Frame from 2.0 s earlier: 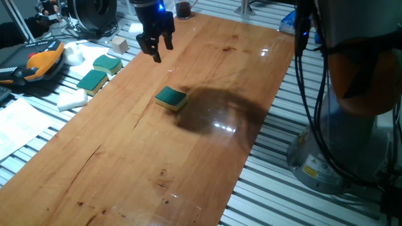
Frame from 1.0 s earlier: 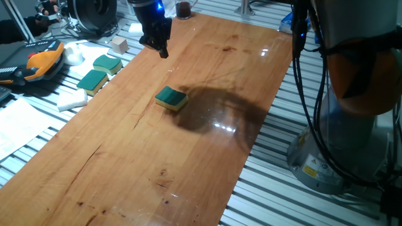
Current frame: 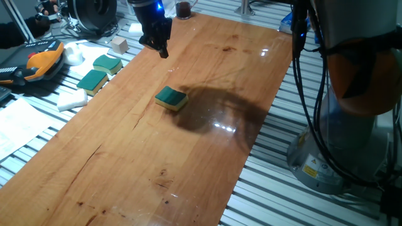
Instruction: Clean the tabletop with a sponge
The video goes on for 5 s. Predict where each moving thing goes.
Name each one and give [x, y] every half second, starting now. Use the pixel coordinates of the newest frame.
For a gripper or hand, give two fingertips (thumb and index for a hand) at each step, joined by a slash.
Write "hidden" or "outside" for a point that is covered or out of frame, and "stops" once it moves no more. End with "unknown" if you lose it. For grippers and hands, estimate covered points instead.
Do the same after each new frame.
human hand: [48, 13]/[57, 8] [47, 12]/[56, 8] [36, 6]/[45, 3] outside outside outside [22, 6]/[31, 4] [24, 10]/[32, 6] [23, 10]/[32, 6] outside outside
gripper: [165, 56]/[165, 56] [165, 56]/[165, 56] [165, 56]/[165, 56] [165, 56]/[165, 56] [165, 56]/[165, 56] [164, 62]/[165, 60] [160, 74]/[165, 68] [158, 80]/[163, 75] stops

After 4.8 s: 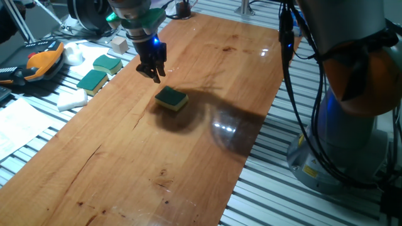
green and yellow sponge: [171, 99] [171, 99] [171, 99] [171, 99] [171, 99] [172, 99] [172, 99] [172, 99] [171, 98] [170, 94] [167, 89]
gripper: [157, 81]/[162, 75] [157, 81]/[162, 75] [156, 83]/[160, 77] [157, 93]/[163, 86] [160, 95]/[165, 88] [162, 95]/[166, 90] [163, 97]/[167, 92] [164, 95]/[166, 93] [164, 93]/[164, 93] [163, 89]/[163, 89] [160, 84]/[160, 84]

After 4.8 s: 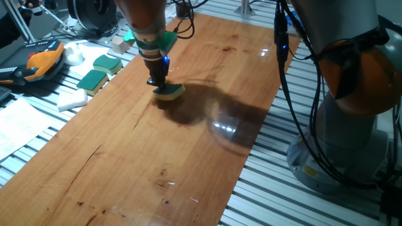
green and yellow sponge: [169, 92] [165, 85] [164, 89] [164, 89] [164, 88] [164, 88] [164, 86] [163, 82] [163, 78] [162, 74] [162, 71]
gripper: [162, 87]/[162, 87] [158, 79]/[158, 79] [155, 81]/[157, 78] [156, 92]/[163, 82] [158, 93]/[164, 85] [161, 91]/[163, 88] [161, 88]/[162, 87] [160, 85]/[161, 83] [160, 80]/[161, 78] [160, 76]/[161, 74] [160, 72]/[161, 71]

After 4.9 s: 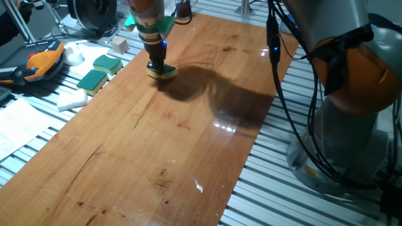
green and yellow sponge: [162, 72] [163, 68] [164, 66] [166, 65] [168, 63] [170, 62] [172, 62] [174, 61] [172, 62] [171, 64] [169, 66]
gripper: [159, 73]/[160, 71] [160, 70]/[161, 68] [161, 68]/[162, 66] [164, 66]/[165, 64] [166, 64]/[167, 62] [168, 63]/[169, 61] [171, 63]/[171, 61] [173, 62]/[173, 60] [171, 64]/[172, 63] [168, 65]/[169, 63] [167, 68]/[167, 66]

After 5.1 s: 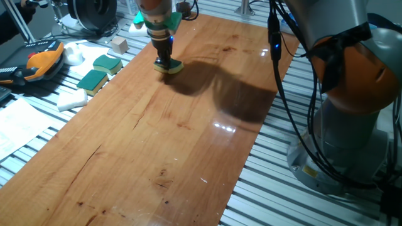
green and yellow sponge: [168, 66] [165, 70] [165, 70] [171, 65] [175, 64] [176, 70] [175, 73] [173, 71] [171, 69] stops
gripper: [166, 68]/[167, 66] [163, 71]/[164, 69] [163, 70]/[164, 68] [169, 67]/[169, 65] [174, 66]/[175, 64] [174, 71]/[175, 70] [172, 75]/[173, 74] [169, 73]/[170, 72] [169, 71]/[169, 69] stops

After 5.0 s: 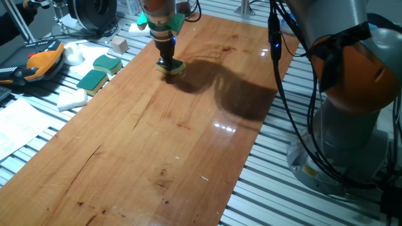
green and yellow sponge: [170, 67] [170, 66] [170, 65] [169, 63] [172, 62] [172, 63] [173, 66] [175, 68] [178, 73] [179, 75] [178, 78]
gripper: [168, 69]/[169, 67] [168, 69]/[169, 68] [168, 67]/[169, 65] [168, 63]/[169, 62] [171, 63]/[172, 62] [170, 65]/[171, 64] [170, 68]/[171, 66] [173, 71]/[174, 69] [175, 74]/[176, 72] [177, 78]/[177, 76] [175, 81]/[176, 79]

